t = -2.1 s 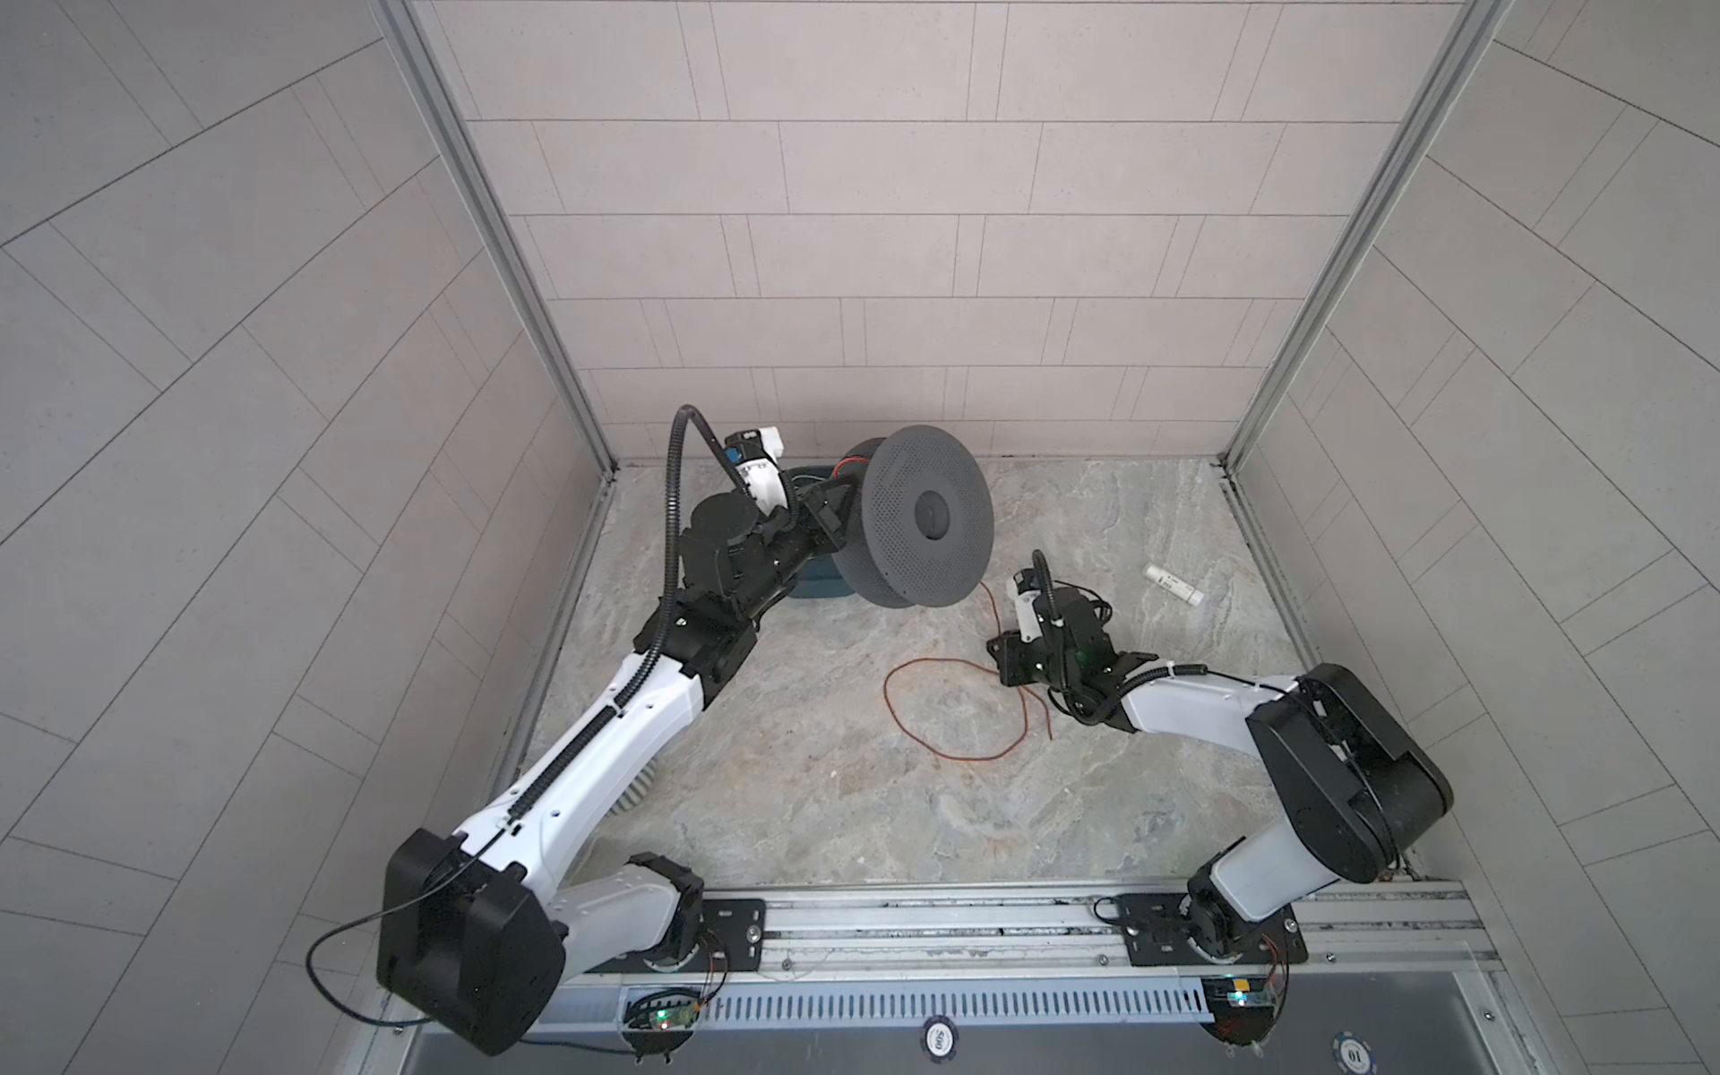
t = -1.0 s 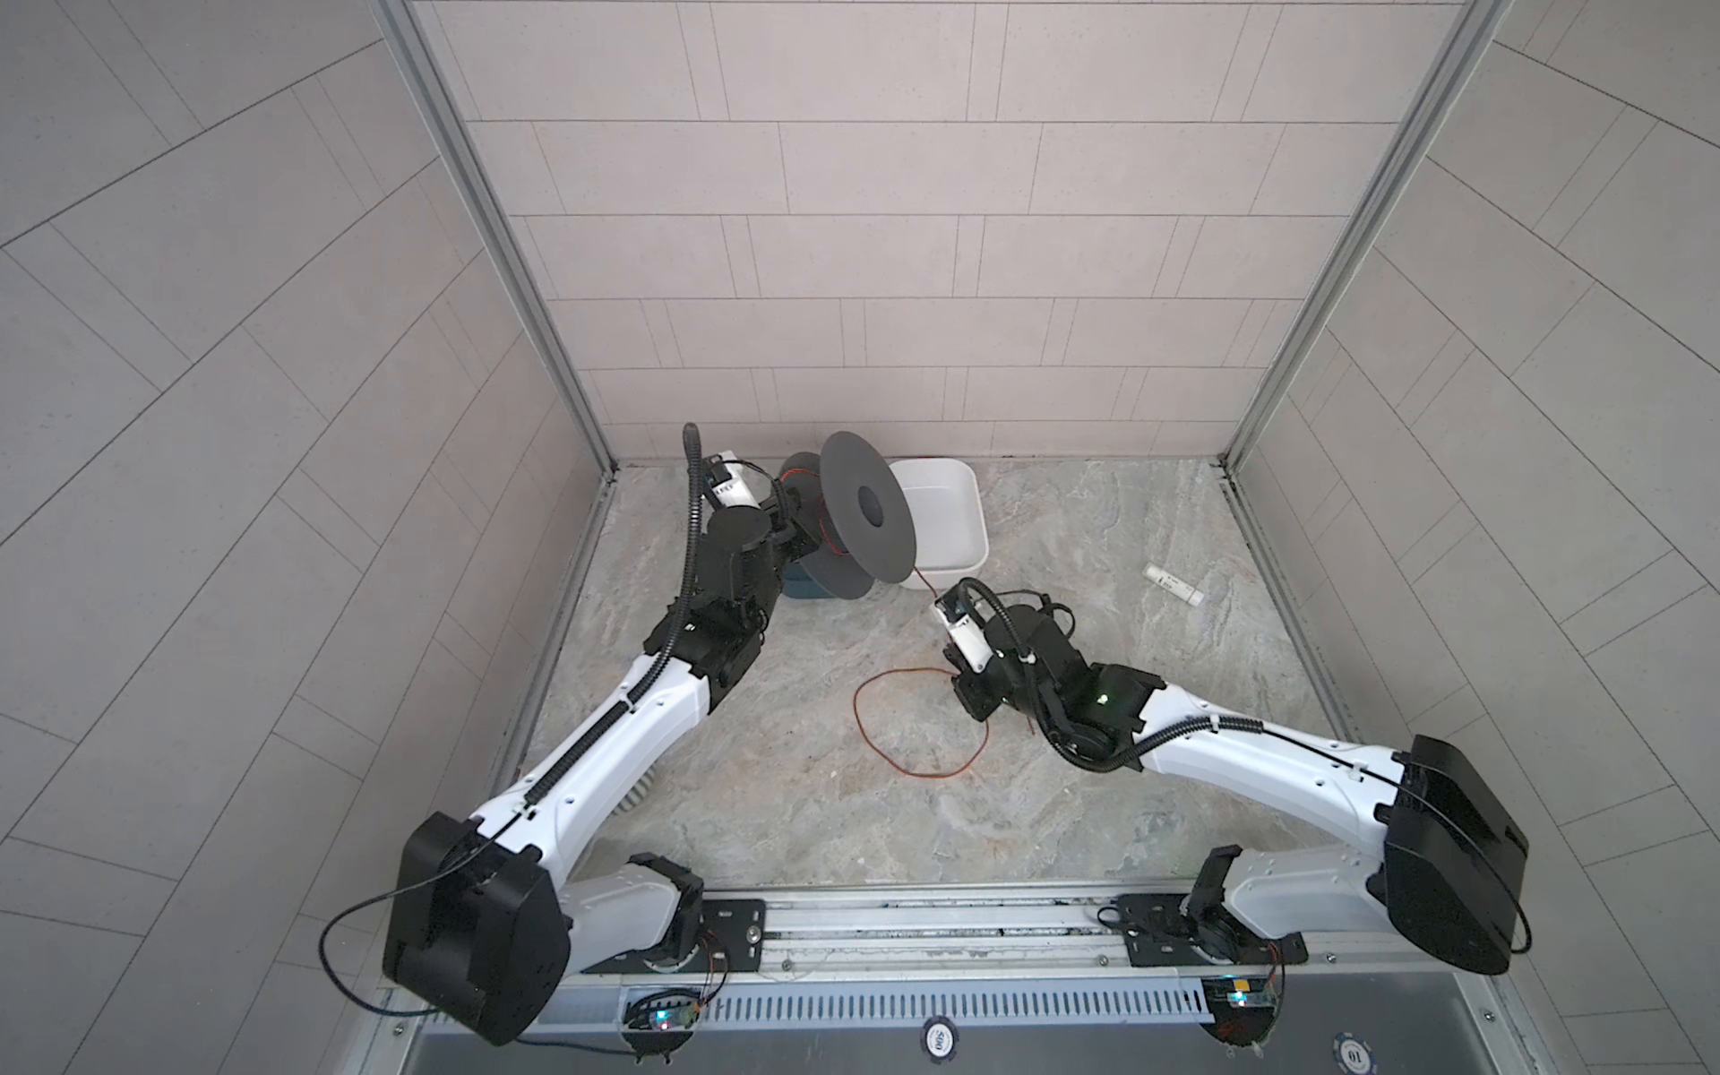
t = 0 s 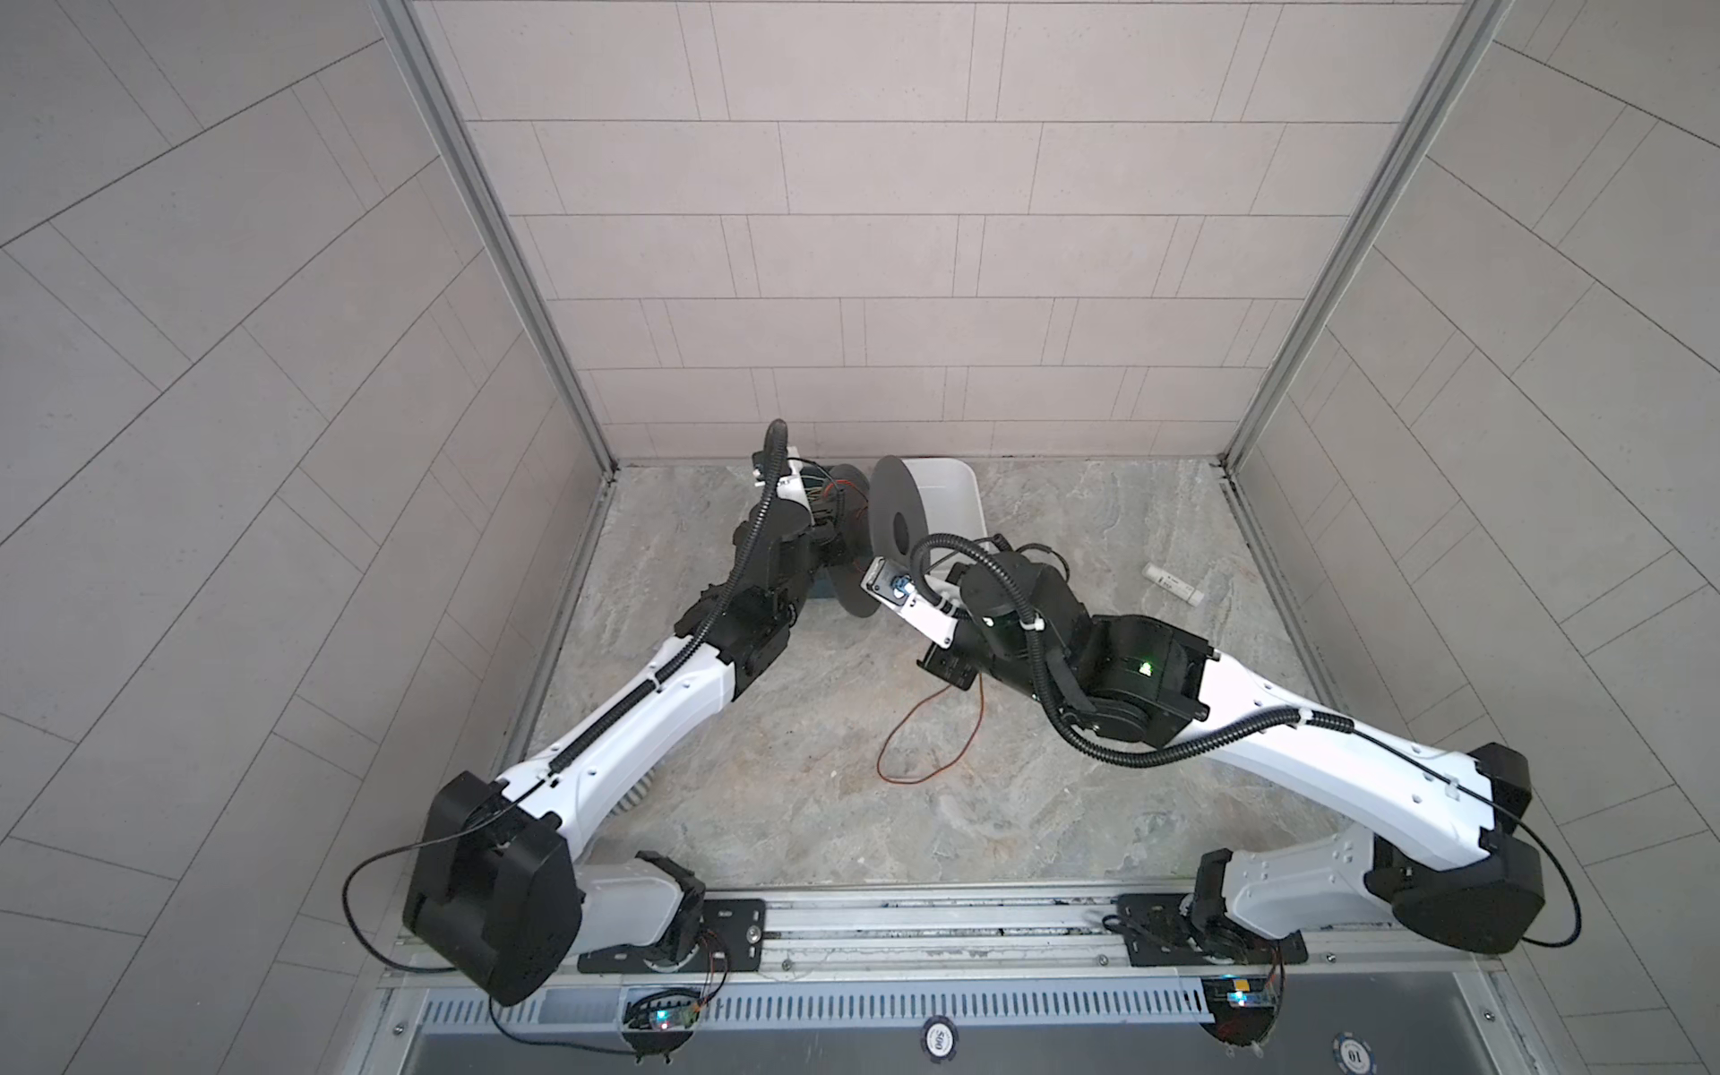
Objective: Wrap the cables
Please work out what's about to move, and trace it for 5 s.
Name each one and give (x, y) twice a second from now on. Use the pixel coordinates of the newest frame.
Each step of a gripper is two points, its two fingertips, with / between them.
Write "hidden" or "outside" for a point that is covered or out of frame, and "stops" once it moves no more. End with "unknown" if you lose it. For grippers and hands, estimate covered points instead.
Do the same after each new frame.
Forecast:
dark grey cable spool: (873, 537) (893, 544) (912, 551) (927, 558) (927, 567) (924, 561) (925, 546) (927, 535) (930, 529) (933, 521) (918, 508)
thin red cable: (911, 658) (938, 629) (965, 599) (990, 572) (1000, 561) (978, 557) stops
left gripper: (844, 529)/(833, 537) (862, 526)/(851, 536) (880, 522)/(870, 534) (895, 520)/(884, 533) (896, 524)/(883, 537) (888, 518)/(878, 532) (880, 502)/(873, 520) (873, 497)/(871, 516) (873, 497)/(871, 516) (871, 495)/(869, 514) (858, 489)/(857, 507)
right gripper: (922, 661)/(927, 666) (949, 604)/(954, 610) (976, 548)/(981, 553) (1002, 506)/(1007, 511) (1020, 527)/(1025, 533) (1016, 571)/(1019, 579) (1022, 609)/(1025, 617) (1000, 618)/(1002, 626) (997, 602)/(1002, 607) (1011, 591)/(1016, 597) (996, 600)/(1002, 606)

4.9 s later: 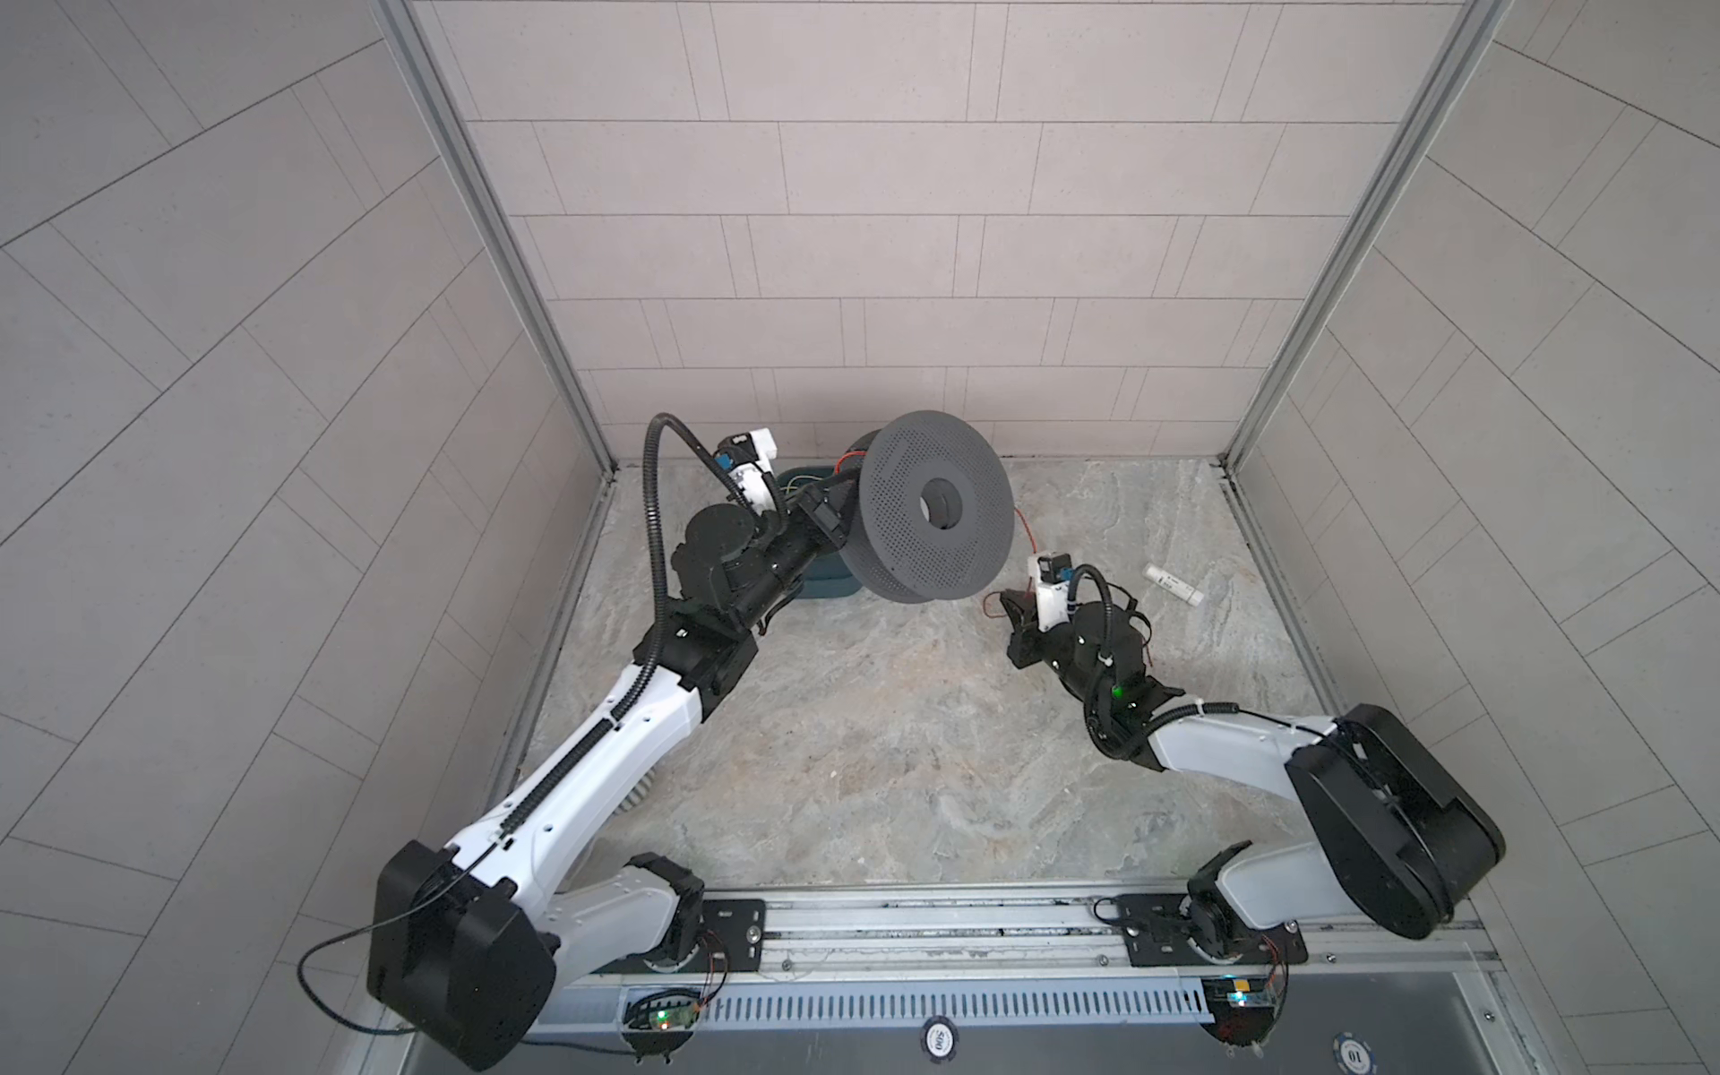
dark grey cable spool: (924, 508) (892, 511) (861, 519) (868, 531) (891, 542) (899, 553) (918, 562) stops
thin red cable: (978, 548) (967, 567) (923, 587) (907, 597) (902, 591) (907, 565) (938, 546) (965, 546) stops
left gripper: (863, 486)/(863, 505) (838, 497)/(836, 516) (820, 511)/(813, 526) (832, 523)/(823, 535) (860, 533)/(850, 541) (878, 535)/(868, 543) (899, 537)/(888, 545) (907, 533)/(896, 541) (906, 536)/(895, 544) (895, 529)/(884, 539) (890, 519)/(879, 533)
right gripper: (1002, 591)/(1008, 597) (973, 637)/(978, 642) (938, 711)/(943, 716) (917, 723)/(923, 728) (908, 689)/(913, 694) (912, 625)/(918, 630) (944, 556)/(950, 562) (977, 516)/(982, 521) (1012, 521)/(1017, 526) (1014, 539)/(1020, 544) (1006, 578)/(1012, 583)

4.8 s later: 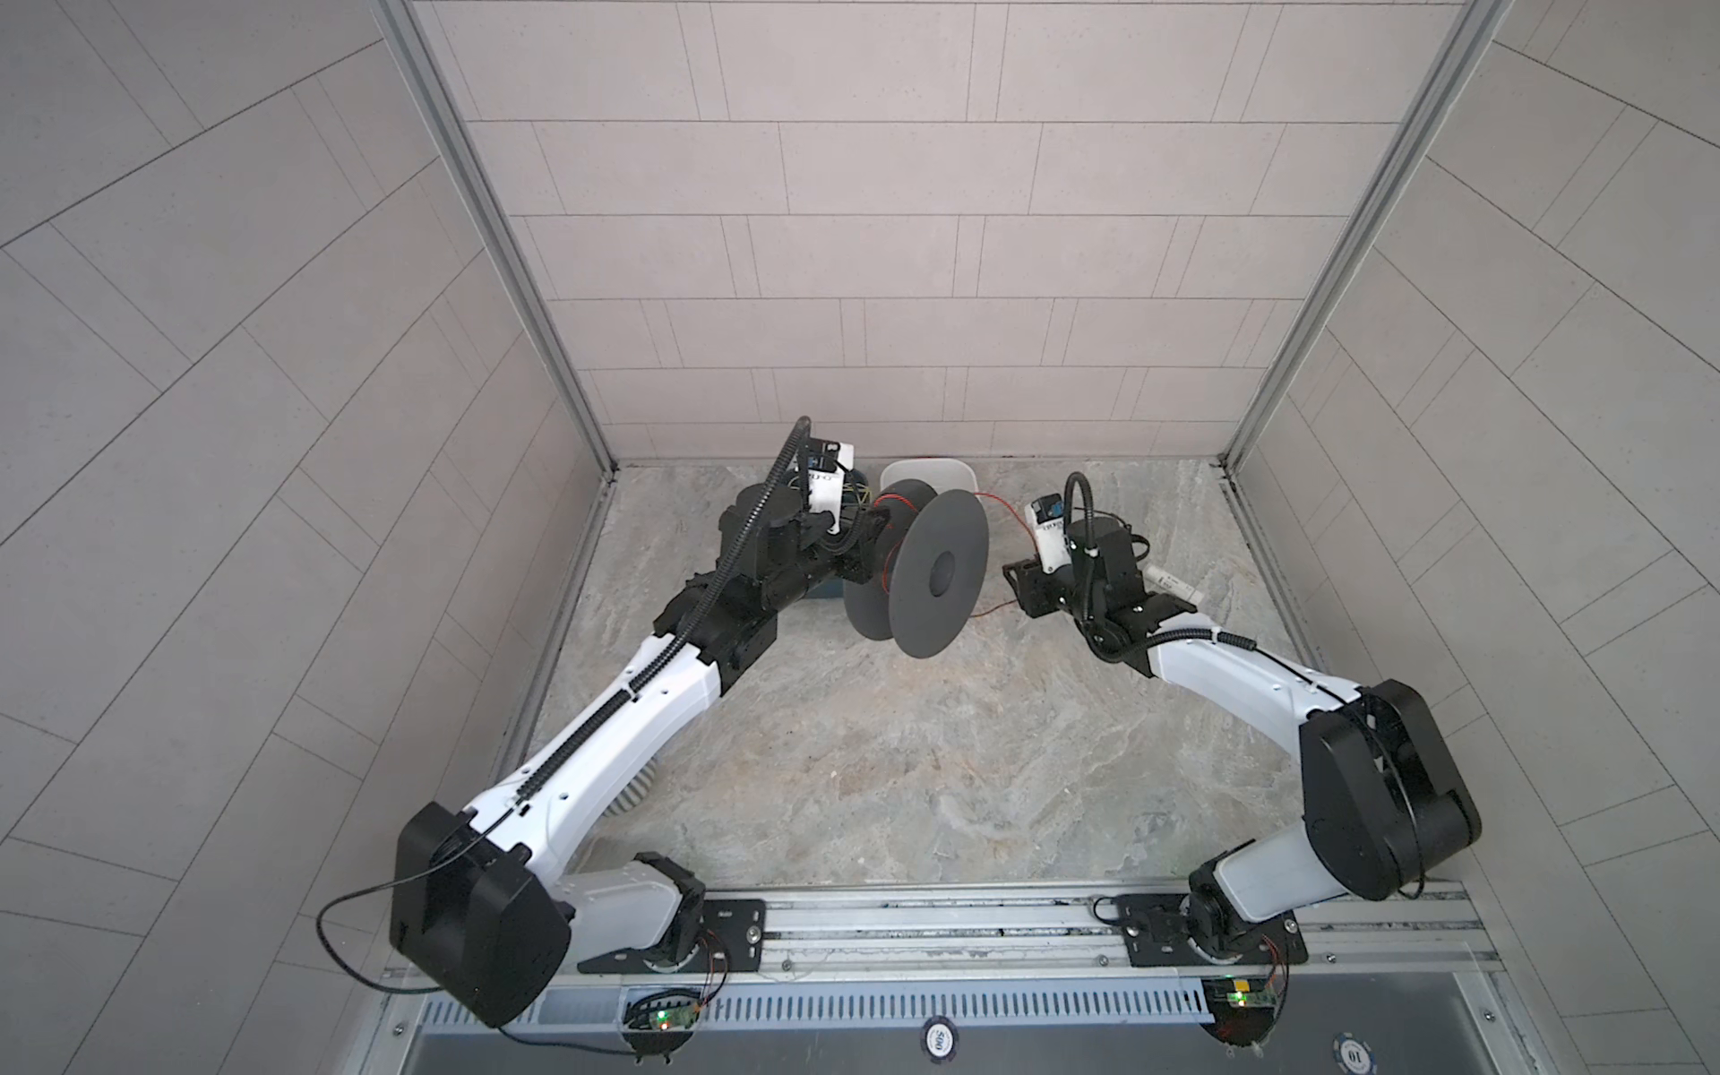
dark grey cable spool: (916, 567) (922, 564) (922, 551) (900, 537) (871, 526) (856, 528) (872, 534) (875, 538) (891, 555) (910, 572) (925, 582)
thin red cable: (962, 551) (965, 556) (962, 551) (923, 563) (885, 569) (862, 566) (860, 559) (864, 551) (881, 549) (908, 550) (938, 554)
left gripper: (890, 521)/(879, 535) (890, 516)/(879, 529) (879, 511)/(871, 527) (854, 512)/(849, 530) (826, 514)/(823, 532) (816, 521)/(811, 536) (834, 527)/(825, 540) (843, 530)/(832, 539) (866, 538)/(856, 546) (889, 546)/(878, 554) (905, 544)/(893, 553)
right gripper: (1005, 567)/(1010, 572) (1008, 594)/(1013, 599) (1016, 591)/(1021, 597) (976, 615)/(981, 620) (935, 632)/(941, 637) (898, 643)/(904, 649) (878, 644)/(883, 650) (886, 629)/(892, 634) (898, 621)/(904, 626) (920, 589)/(925, 595) (965, 561)/(971, 566)

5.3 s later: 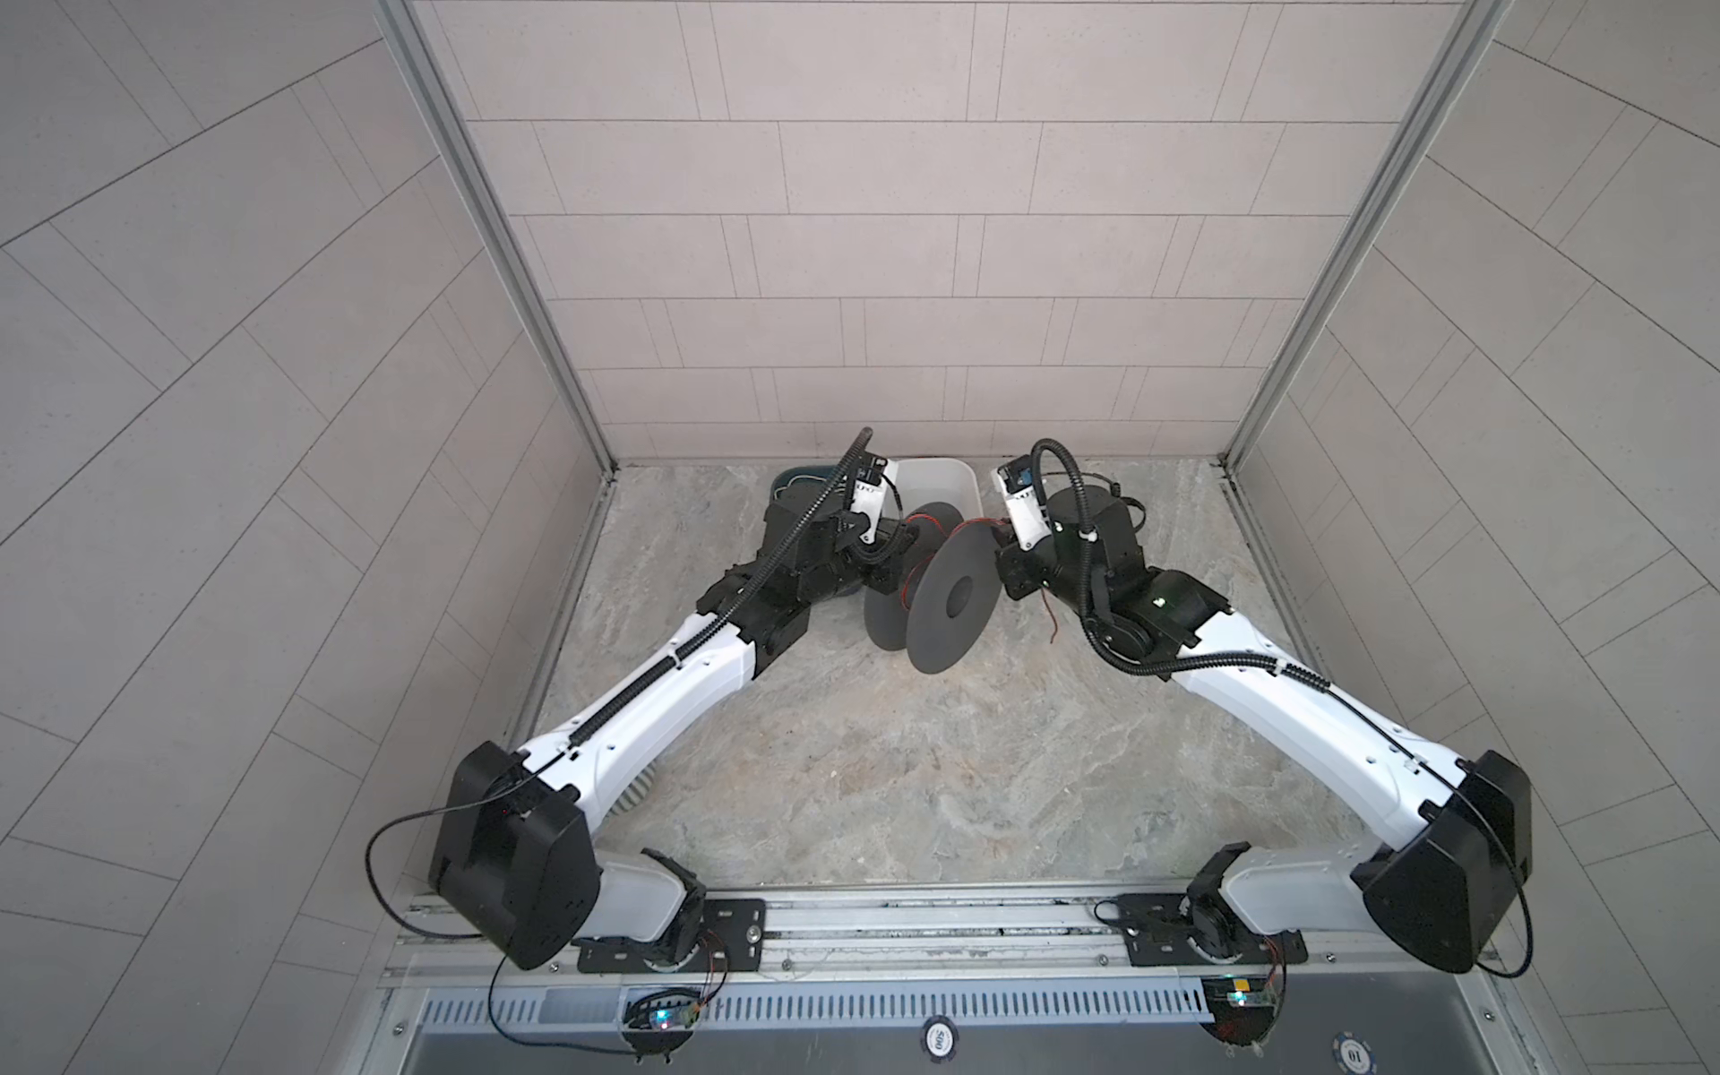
dark grey cable spool: (933, 586) (935, 586) (938, 581) (942, 574) (956, 562) (959, 555) (959, 546) (962, 541) stops
left gripper: (914, 540)/(900, 551) (911, 535)/(898, 546) (911, 528)/(900, 541) (910, 521)/(900, 535) (915, 511)/(908, 527) stops
right gripper: (997, 548)/(1002, 554) (1021, 540)/(1027, 546) (1028, 557)/(1034, 562) (1035, 568)/(1041, 574) (1035, 589)/(1039, 596) (1030, 604)/(1032, 612) stops

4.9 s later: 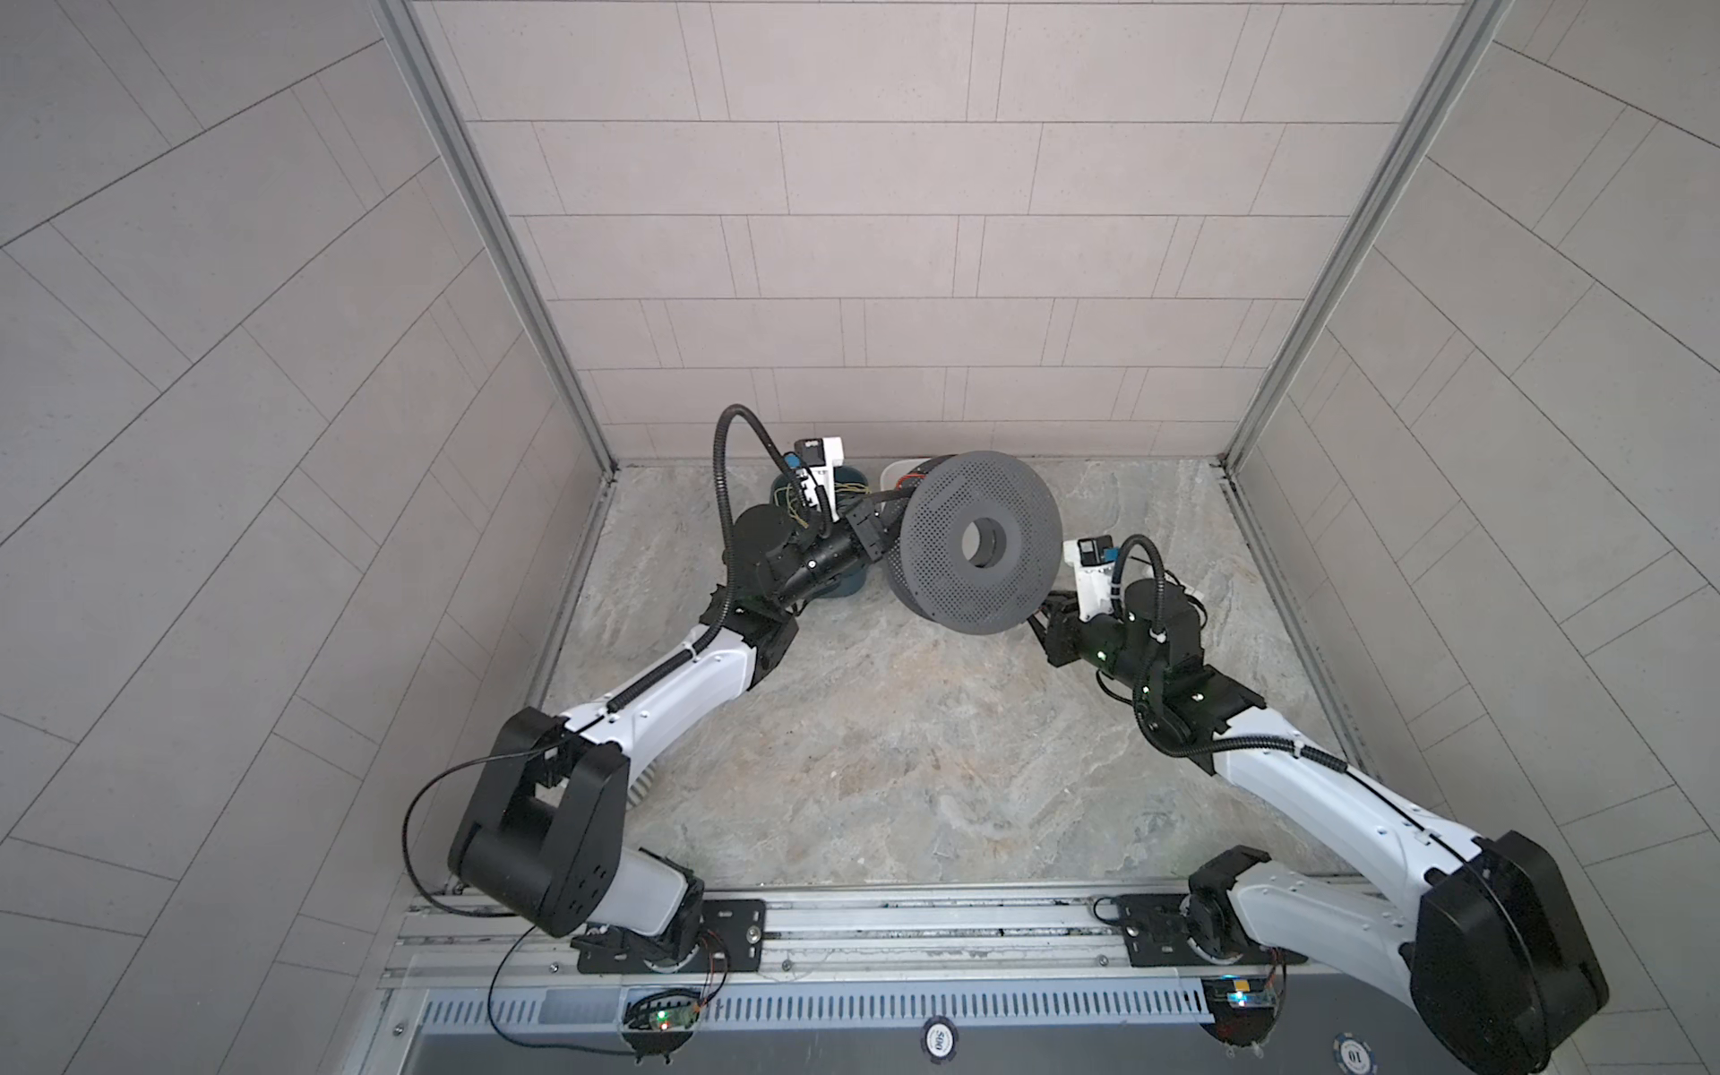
dark grey cable spool: (973, 543) (976, 548) (973, 546) (980, 553) (990, 587) (996, 608) (1002, 629) (1000, 632) (994, 640) stops
thin red cable: (967, 543) (970, 546) (970, 546) (978, 557) (990, 595) (998, 616) (1005, 637) (1002, 640) stops
left gripper: (914, 500)/(911, 519) (916, 503)/(914, 521) (916, 503)/(914, 521) (926, 517)/(923, 535) (942, 556)/(939, 575) (946, 580)/(944, 599) (951, 605)/(949, 623) (946, 610)/(946, 629) (941, 623)/(941, 642) (924, 615)/(930, 637) (911, 610)/(914, 632)
right gripper: (1029, 610)/(1032, 618) (1040, 605)/(1043, 613) (1040, 599)/(1043, 607) (1047, 609)/(1050, 617) (1055, 652)/(1058, 660) (1064, 673)/(1066, 681) (1072, 693)/(1075, 701) (1064, 699)/(1067, 707) stops

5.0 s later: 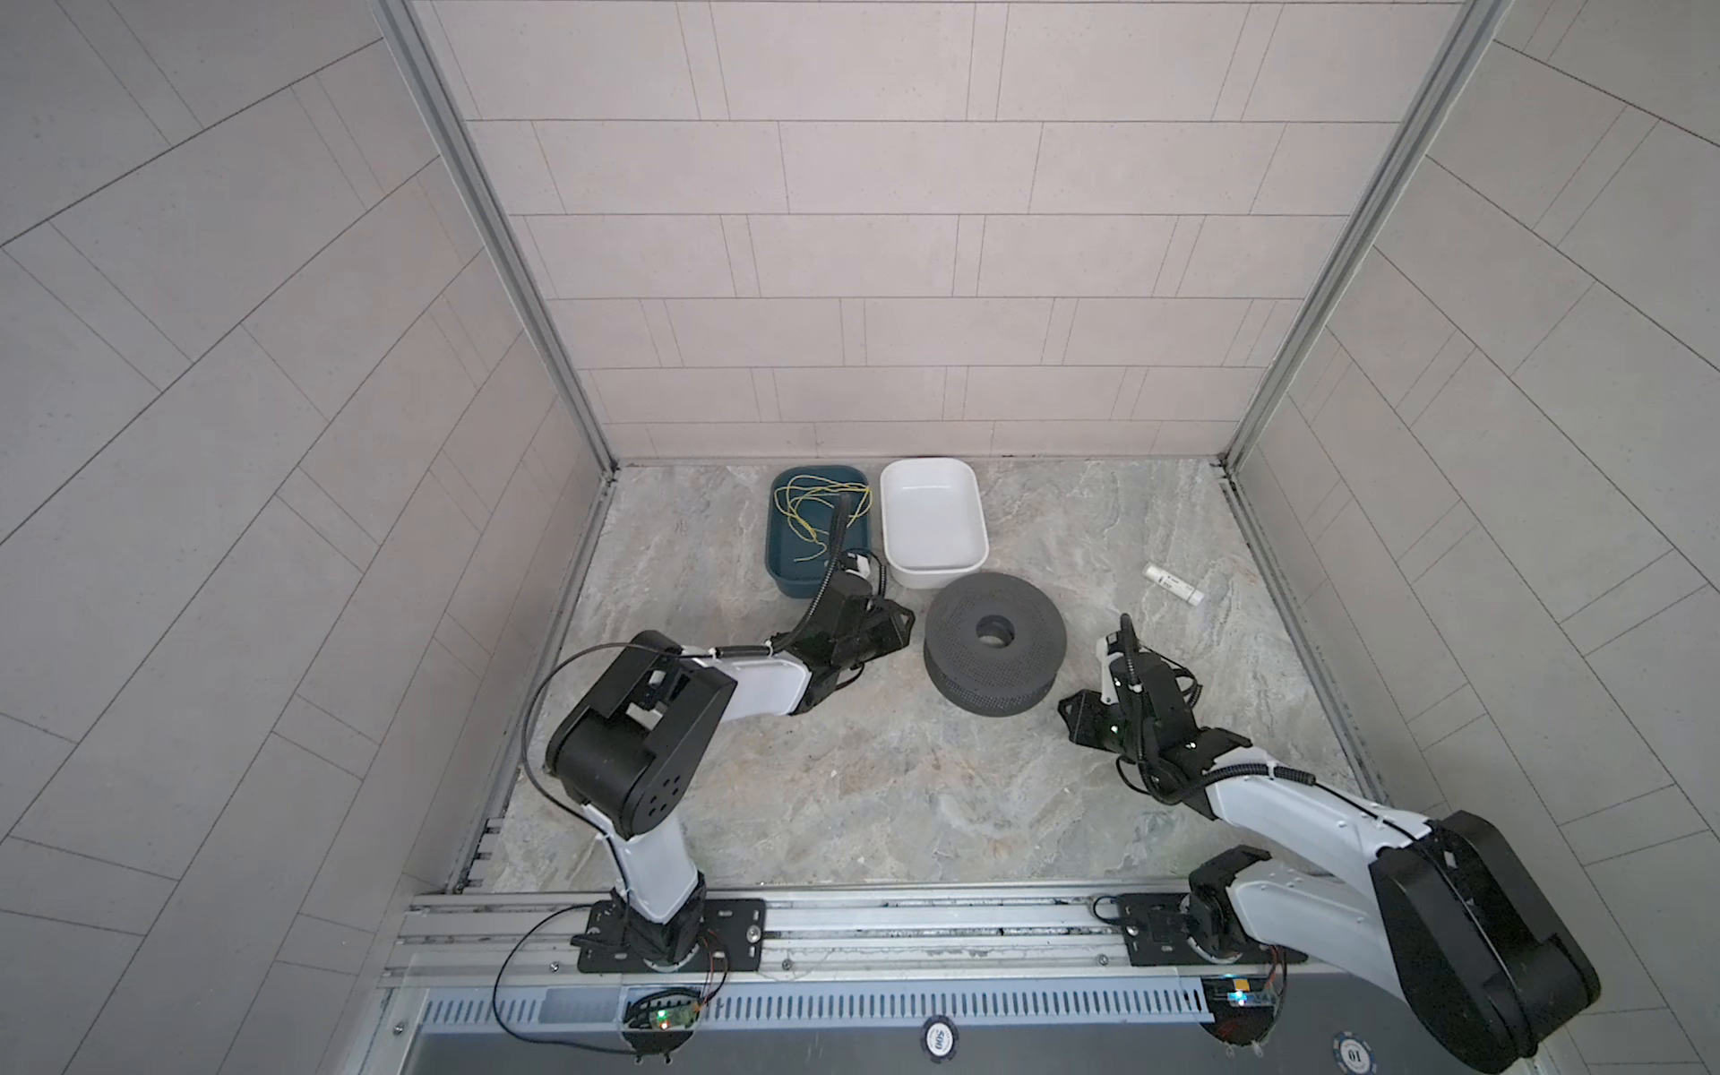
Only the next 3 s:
left gripper: (911, 610)/(914, 632) (919, 588)/(916, 615) (899, 548)/(898, 584) (777, 591)/(777, 626) (720, 607)/(774, 615) (656, 615)/(761, 607) (656, 614)/(762, 605)
right gripper: (1067, 696)/(1059, 709) (1067, 648)/(1072, 680) (1092, 596)/(1090, 635) (1110, 621)/(1115, 658) (1107, 615)/(1183, 623) (1121, 605)/(1217, 621) (1117, 605)/(1216, 619)

